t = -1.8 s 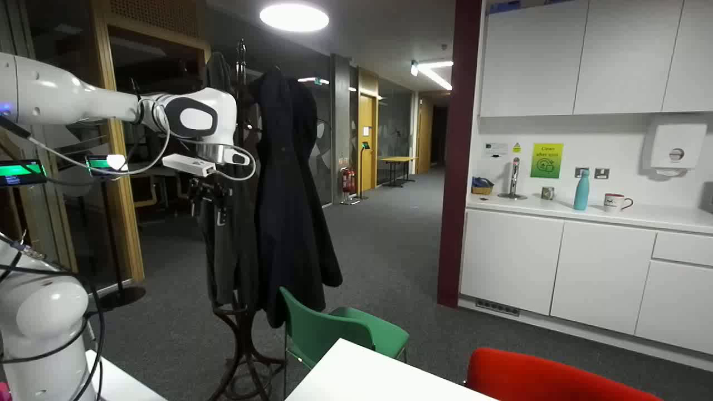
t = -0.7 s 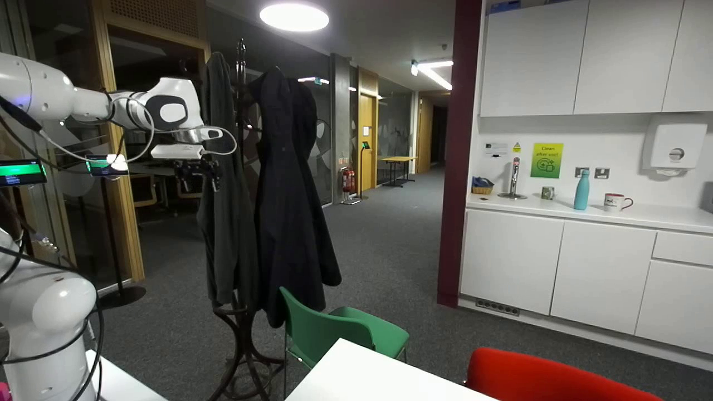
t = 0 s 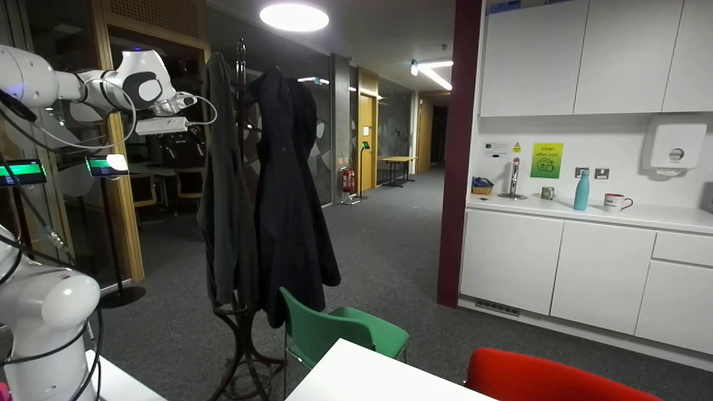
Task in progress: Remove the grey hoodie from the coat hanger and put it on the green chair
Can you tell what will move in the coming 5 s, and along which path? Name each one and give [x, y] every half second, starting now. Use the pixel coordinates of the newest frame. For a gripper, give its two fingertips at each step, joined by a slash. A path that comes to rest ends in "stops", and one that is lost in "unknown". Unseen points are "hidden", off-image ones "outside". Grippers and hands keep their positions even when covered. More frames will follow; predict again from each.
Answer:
grey hoodie: [228, 198] [228, 198] [228, 198] [228, 198] [228, 198] [228, 198] [228, 198] [228, 198] [227, 198] [215, 197] [197, 191]
gripper: [204, 154]/[179, 157] [212, 136]/[189, 143] [216, 100]/[198, 113] [220, 74]/[205, 87] [208, 68]/[192, 78] [211, 62]/[195, 73] [215, 62]/[204, 70] [212, 68]/[210, 70] [208, 65]/[207, 66] [194, 51]/[193, 51] [176, 37]/[176, 38]

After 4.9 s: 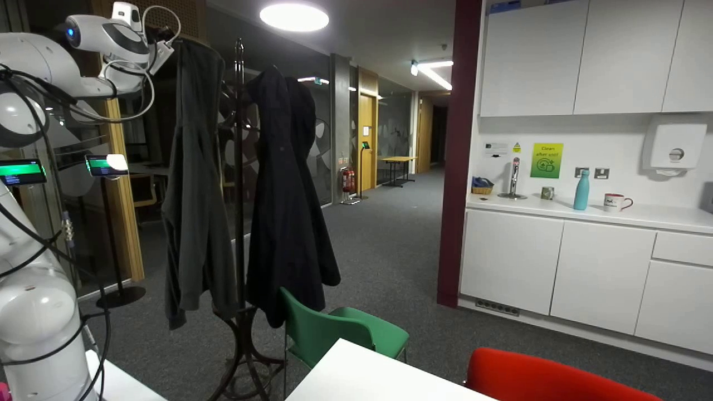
grey hoodie: [198, 193] [195, 187] [192, 182] [187, 185] [182, 188] [187, 188] [199, 186] [207, 185] stops
gripper: [180, 39]/[179, 40] [170, 37]/[169, 38] [162, 45]/[161, 46] [154, 55]/[154, 55] [168, 45]/[168, 46] [167, 44]/[165, 45] [170, 39]/[162, 49] [185, 48]/[173, 62] [196, 62]/[181, 72] [196, 65]/[180, 73] [201, 70]/[192, 75]

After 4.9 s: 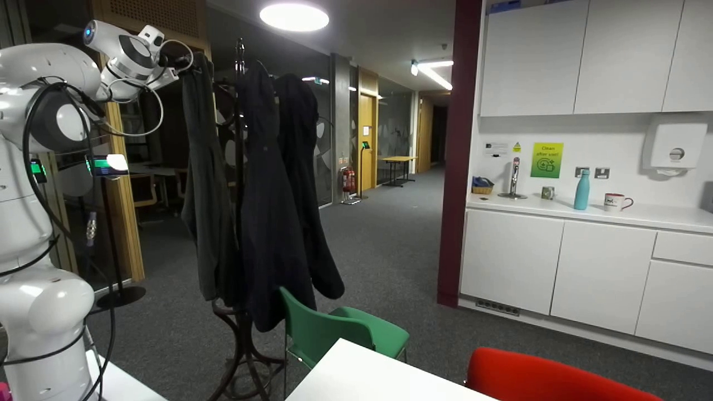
grey hoodie: [208, 187] [202, 188] [196, 189] [182, 185] [176, 180] [154, 187] [167, 198] [187, 204] [185, 221] [203, 235] [232, 241]
gripper: [201, 70]/[191, 75] [193, 68]/[192, 69] [182, 53]/[181, 54] [168, 44]/[167, 45] [146, 45]/[145, 47] [148, 50]/[146, 52] [157, 60]/[156, 61] [164, 67]/[162, 69] [184, 81]/[183, 82] [203, 83]/[202, 84] [219, 81]/[218, 82]

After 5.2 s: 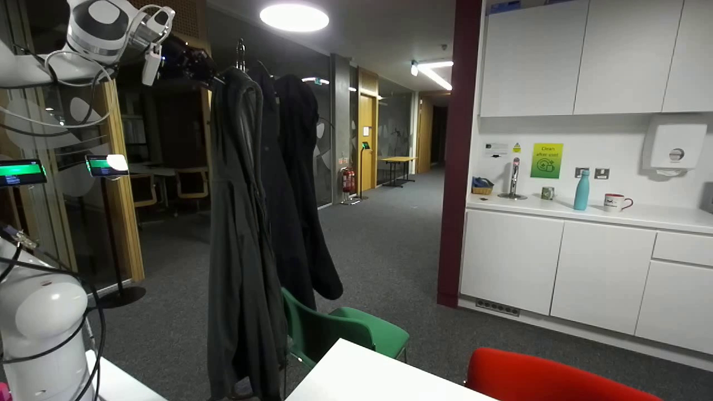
grey hoodie: [244, 243] [242, 247] [269, 247] [293, 256] [295, 258] [295, 259] [304, 259] [312, 258] [317, 260] [317, 266] [321, 269]
gripper: [228, 82]/[227, 83] [253, 90]/[252, 91] [271, 103]/[269, 105] [290, 119]/[289, 120] [301, 125]/[300, 126] [302, 123]/[301, 124] [310, 129]/[309, 130] [329, 125]/[328, 126] [329, 143]/[328, 144] [330, 154]/[329, 154] [344, 154]/[343, 155]

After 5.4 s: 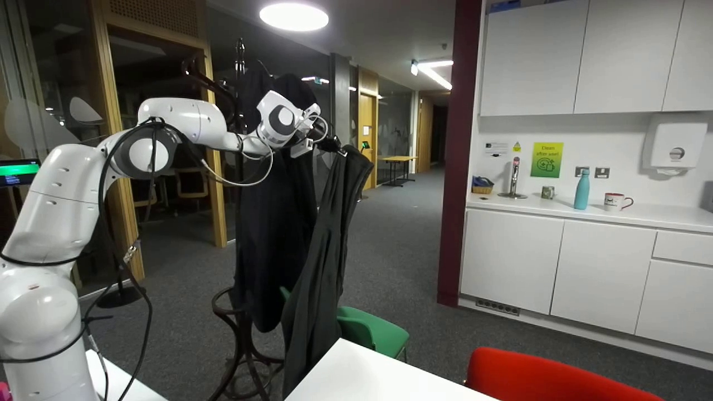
grey hoodie: [322, 267] [323, 265] [323, 267] [321, 281] [311, 338] stops
gripper: [346, 154]/[345, 155] [349, 149]/[348, 149] [351, 152]/[350, 152] [354, 163]/[350, 164] [355, 157]/[345, 161] [351, 147]/[340, 151] [337, 117]/[326, 122] [317, 108]/[305, 112] [288, 111]/[275, 115] [262, 122]/[247, 124] [253, 126]/[236, 127]

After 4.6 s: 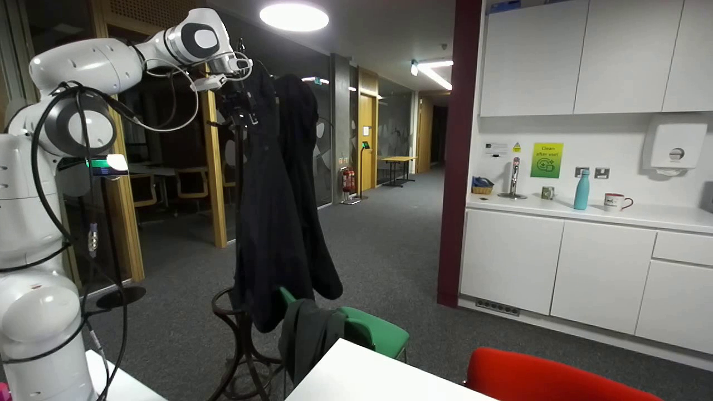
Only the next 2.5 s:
gripper: [256, 124]/[240, 125] [253, 127]/[237, 128] [245, 142]/[228, 142] [223, 152]/[205, 150] [208, 157]/[190, 156] [209, 173]/[191, 171]

